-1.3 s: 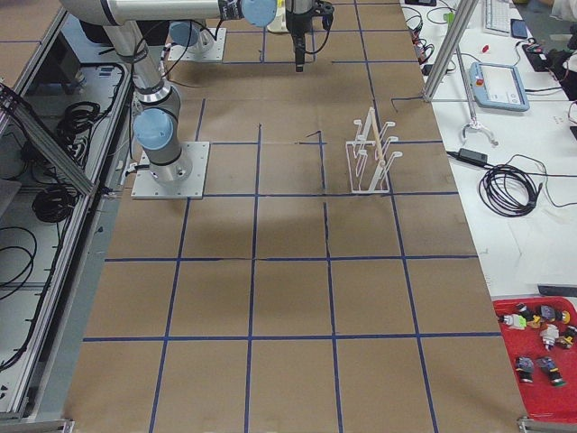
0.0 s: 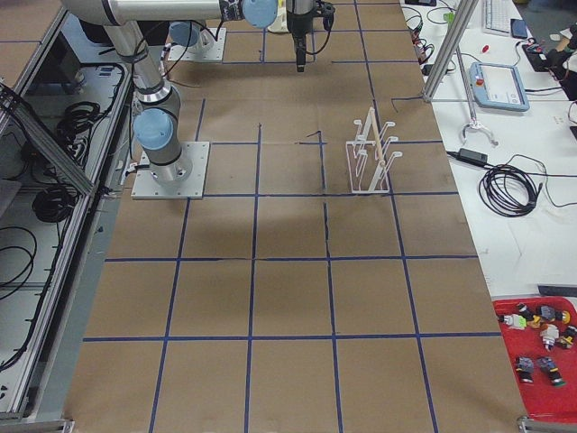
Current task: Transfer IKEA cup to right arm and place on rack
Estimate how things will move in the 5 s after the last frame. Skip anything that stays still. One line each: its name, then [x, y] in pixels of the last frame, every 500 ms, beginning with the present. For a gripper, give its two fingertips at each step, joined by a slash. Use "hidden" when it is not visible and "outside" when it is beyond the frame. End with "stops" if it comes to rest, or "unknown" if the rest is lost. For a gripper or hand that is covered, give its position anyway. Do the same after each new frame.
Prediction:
robot's left gripper: outside outside outside outside outside outside [304, 5]/[305, 14] [304, 13]/[305, 22] [304, 14]/[304, 23] [304, 18]/[305, 20] [310, 6]/[310, 6]
robot's right gripper: [300, 54]/[301, 72] [300, 54]/[301, 72] [305, 54]/[306, 73] [328, 49]/[325, 69] [338, 48]/[331, 69] [330, 51]/[319, 73] [324, 46]/[313, 69] [324, 48]/[313, 71] [329, 56]/[316, 78] [341, 54]/[329, 79] [343, 62]/[331, 86]

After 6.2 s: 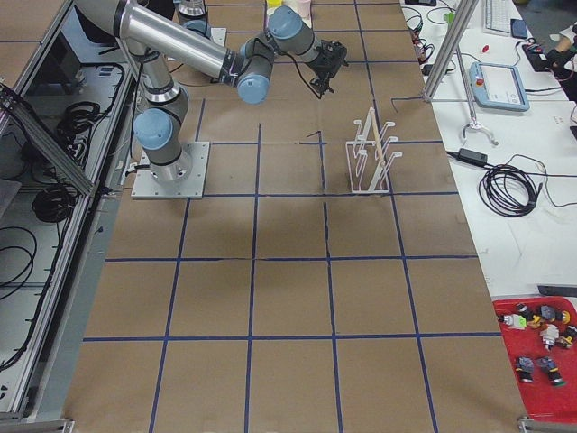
light blue cup: hidden hidden [349, 13] [340, 20] [334, 25] stops
robot's left gripper: outside outside [343, 12]/[342, 12] [328, 25]/[328, 25] stops
robot's right gripper: [347, 68]/[333, 91] [344, 63]/[330, 87] [335, 52]/[320, 75] [325, 49]/[309, 69] [323, 46]/[307, 66] [327, 37]/[313, 59] [334, 31]/[320, 53] [340, 24]/[327, 47] [343, 21]/[330, 44] stops

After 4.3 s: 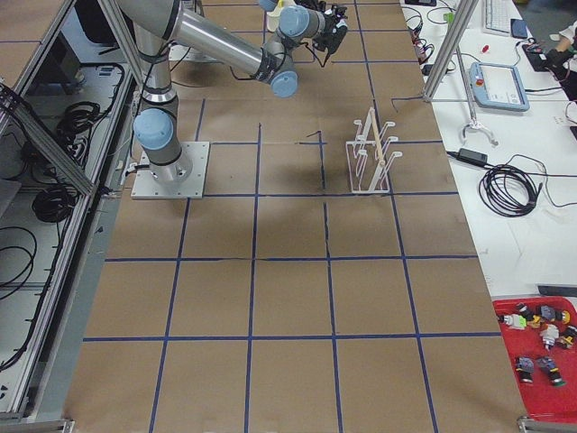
light blue cup: [334, 25] [334, 25] [334, 25] [334, 25] [334, 25] [334, 25] [335, 25] [338, 29] [342, 32] [352, 44] [363, 63]
robot's left gripper: [326, 26]/[325, 26] [326, 25]/[325, 25] [326, 25]/[325, 25] [326, 25]/[325, 25] [326, 25]/[326, 25] [328, 25]/[325, 25] [332, 23]/[323, 24] [335, 9]/[328, 10] outside outside outside
robot's right gripper: [346, 20]/[333, 43] [348, 21]/[334, 43] [348, 20]/[335, 42] [348, 21]/[336, 42] [347, 23]/[338, 39] [347, 23]/[337, 38] [346, 22]/[337, 38] [348, 23]/[338, 38] [354, 28]/[344, 44] [365, 36]/[355, 53] [377, 52]/[372, 71]

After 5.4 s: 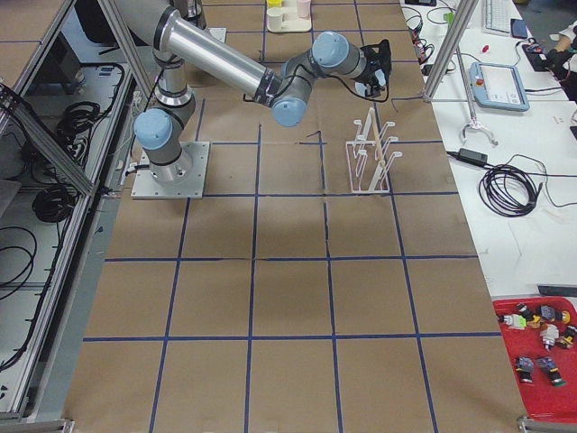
light blue cup: [371, 81] [387, 98] [394, 107] [393, 117] [390, 127] [389, 134] stops
robot's left gripper: outside outside outside outside outside outside outside/[282, 8] [279, 12]/[279, 21] [275, 17]/[276, 25] [276, 20]/[276, 23] [281, 14]/[281, 14]
robot's right gripper: [381, 70]/[383, 89] [396, 87]/[401, 104] [402, 96]/[408, 111] [406, 100]/[412, 115] [403, 106]/[408, 121] [398, 105]/[406, 127] [399, 98]/[407, 120] [400, 67]/[407, 90] [387, 42]/[382, 70] [366, 33]/[354, 60] [353, 34]/[339, 57]

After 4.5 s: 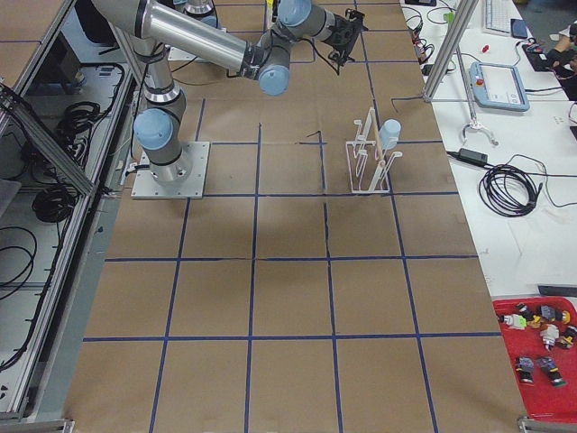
robot's left gripper: [276, 20]/[276, 24] [280, 15]/[280, 15] outside outside outside outside [336, 5]/[336, 5] [323, 20]/[323, 20] [318, 25]/[317, 25] stops
robot's right gripper: [367, 33]/[355, 60] [354, 33]/[340, 57] [347, 33]/[332, 54] [346, 33]/[330, 53] [346, 34]/[332, 55] [346, 34]/[332, 57] [346, 35]/[333, 58] [347, 36]/[333, 59] [344, 31]/[330, 53] [343, 26]/[330, 47] [345, 22]/[331, 44]

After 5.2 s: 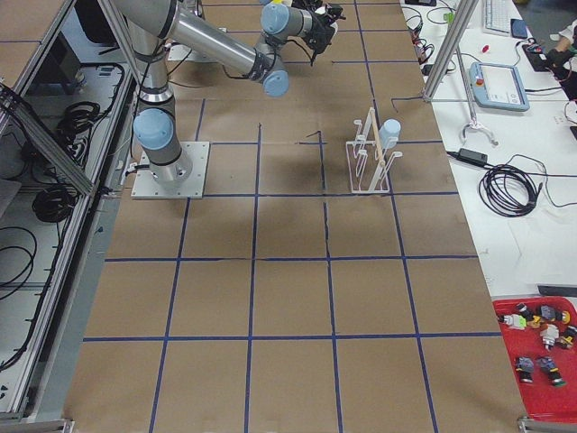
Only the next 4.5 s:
white cup: [325, 23] [325, 23] [325, 23] [325, 23] [325, 23] [325, 23] [325, 23] [327, 24] [332, 26] [336, 28]
robot's left gripper: [318, 25]/[317, 25] [318, 25]/[317, 25] [318, 25]/[317, 25] [318, 25]/[317, 25] [318, 25]/[317, 25] [318, 24]/[318, 24] [319, 24]/[318, 24] [325, 23]/[311, 23] [330, 14]/[311, 15] [339, 1]/[323, 3]

